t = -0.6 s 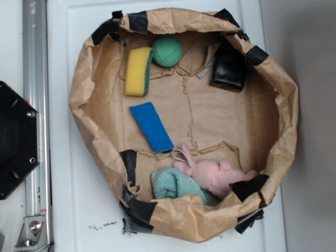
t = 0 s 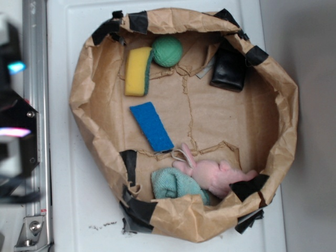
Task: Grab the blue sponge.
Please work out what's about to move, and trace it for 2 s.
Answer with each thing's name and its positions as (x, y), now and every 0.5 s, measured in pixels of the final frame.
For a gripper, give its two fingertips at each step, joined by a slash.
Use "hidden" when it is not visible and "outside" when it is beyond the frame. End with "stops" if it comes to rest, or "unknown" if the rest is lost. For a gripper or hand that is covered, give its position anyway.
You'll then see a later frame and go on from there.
blue sponge: (152, 127) (152, 127) (152, 127) (152, 127) (177, 77)
black robot gripper: outside (129, 87)/(173, 69) (129, 117)/(171, 98) (138, 130)/(169, 117) (156, 101)/(180, 91)

